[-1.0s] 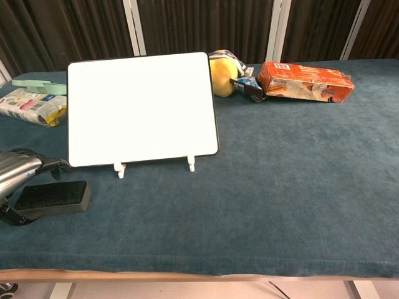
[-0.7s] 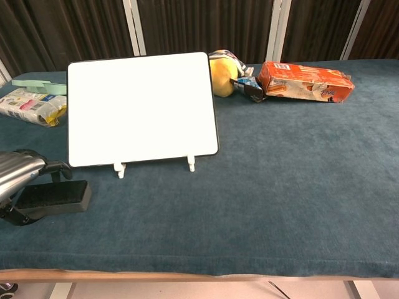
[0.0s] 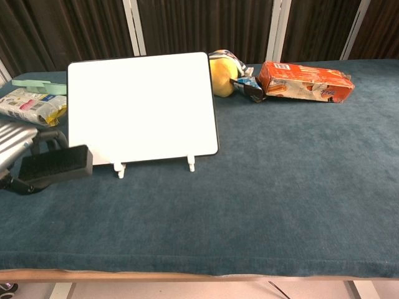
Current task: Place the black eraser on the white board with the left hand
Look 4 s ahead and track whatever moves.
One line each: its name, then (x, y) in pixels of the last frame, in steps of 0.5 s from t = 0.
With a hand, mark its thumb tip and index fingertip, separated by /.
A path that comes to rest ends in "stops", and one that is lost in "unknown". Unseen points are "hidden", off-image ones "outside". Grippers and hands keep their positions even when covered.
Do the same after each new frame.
black eraser: (56, 165) (72, 104) (102, 89) (108, 93) (108, 103) (110, 107) stops
left robot hand: (49, 184)/(65, 148) (70, 123)/(75, 86) (101, 105)/(105, 73) (107, 108)/(111, 78) (110, 116)/(115, 85) (126, 121)/(121, 73) (129, 123)/(125, 59) (79, 139)/(85, 65) outside

